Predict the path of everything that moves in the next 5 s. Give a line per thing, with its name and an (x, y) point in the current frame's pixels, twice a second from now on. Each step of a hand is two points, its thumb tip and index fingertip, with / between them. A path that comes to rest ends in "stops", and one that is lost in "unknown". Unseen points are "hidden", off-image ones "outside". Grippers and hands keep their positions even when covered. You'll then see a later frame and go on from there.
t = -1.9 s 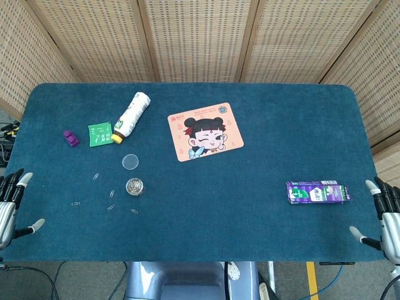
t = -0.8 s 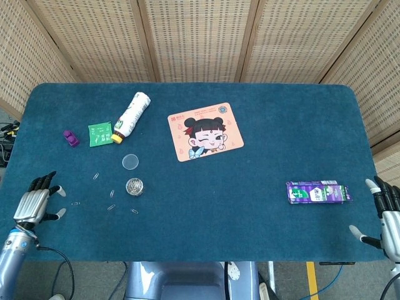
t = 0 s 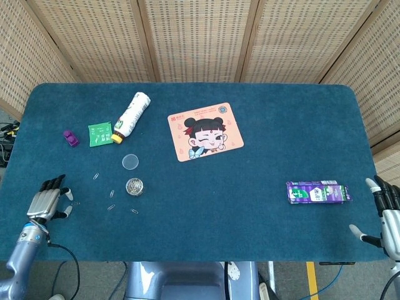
silver paper clip: (76, 204) (74, 205) (73, 205) (88, 185) (114, 179) (128, 184) (133, 186) stops
left robot hand: (71, 207)/(72, 199) (73, 207)/(72, 204) (73, 206)/(72, 203) (87, 186)/(86, 184) (113, 180)/(113, 174) (124, 189)/(126, 167) (114, 189)/(117, 164) (93, 182)/(97, 166) (87, 176)/(93, 171) (86, 174)/(94, 172) (90, 175)/(97, 172)

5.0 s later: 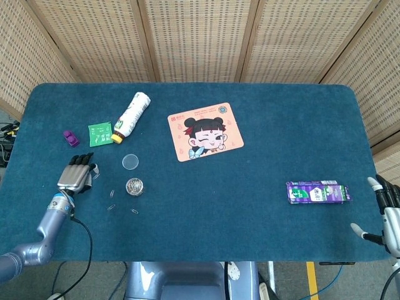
silver paper clip: (96, 176) (97, 176) (97, 176) (97, 177) (98, 179) (99, 179) (99, 179) (99, 179) (99, 179) (99, 180) (103, 180)
left robot hand: (90, 175)/(97, 172) (93, 176)/(101, 173) (88, 175)/(96, 173) (89, 176)/(96, 174) (94, 177)/(101, 175) (95, 176)/(100, 171) (94, 181)/(96, 175) (95, 180)/(97, 176) (97, 182)/(98, 178) (98, 182)/(99, 178) (102, 181)/(102, 179)

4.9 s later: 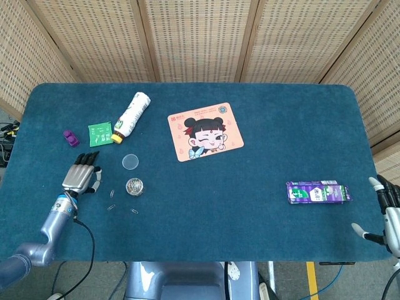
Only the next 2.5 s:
silver paper clip: (99, 181) (113, 178) (125, 182) (132, 186) stops
left robot hand: (99, 182)/(99, 179) (112, 179)/(112, 177) (122, 183)/(124, 180) (127, 190)/(133, 171) (105, 193)/(107, 157) (74, 193)/(68, 148)

